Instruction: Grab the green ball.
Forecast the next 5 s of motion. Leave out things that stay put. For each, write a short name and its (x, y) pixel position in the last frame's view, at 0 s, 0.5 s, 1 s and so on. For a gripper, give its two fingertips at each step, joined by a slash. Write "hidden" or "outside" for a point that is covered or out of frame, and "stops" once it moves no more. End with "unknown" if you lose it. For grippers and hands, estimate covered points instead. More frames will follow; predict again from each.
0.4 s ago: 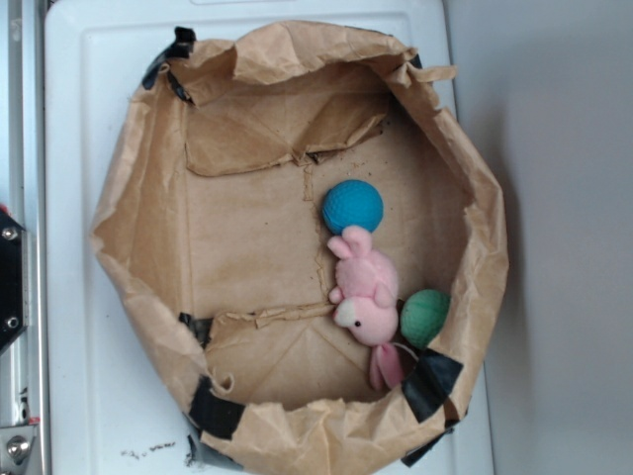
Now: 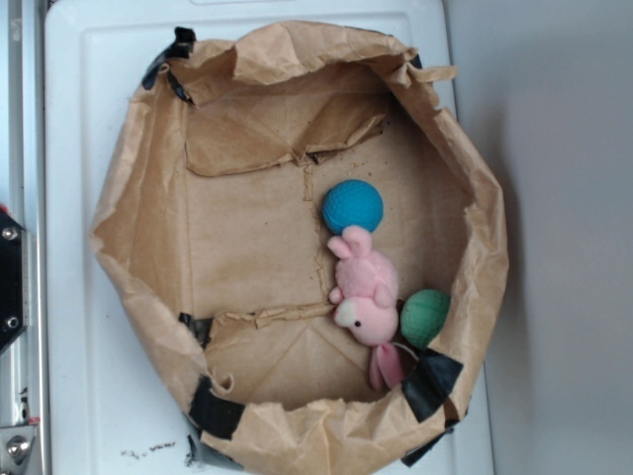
black robot gripper: outside outside (272, 163)/(267, 233) (282, 171)/(276, 240) (298, 183)/(292, 252) (319, 208)/(312, 276) (354, 240)/(348, 306) (389, 261)/(384, 326) (423, 282)/(420, 346) (421, 249)/(415, 313) (383, 210)/(376, 276)

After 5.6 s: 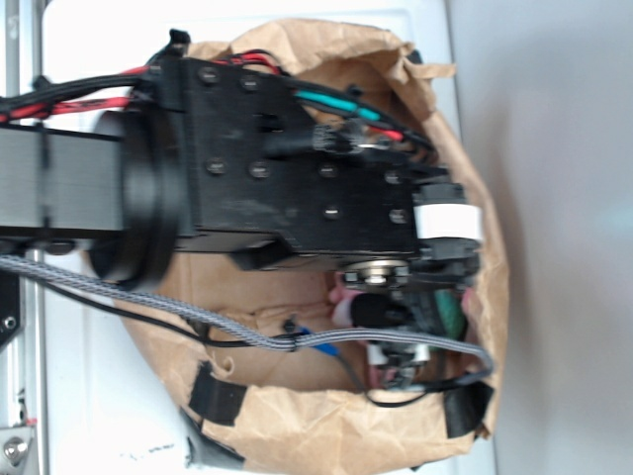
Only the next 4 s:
black robot gripper: (417, 247)/(413, 317) (428, 267)/(422, 332) (423, 285)/(416, 332) (420, 275)/(416, 314) (420, 247)/(418, 292) (425, 248)/(422, 317) (433, 277)/(431, 341) (430, 280)/(428, 332) (423, 242)/(421, 299)

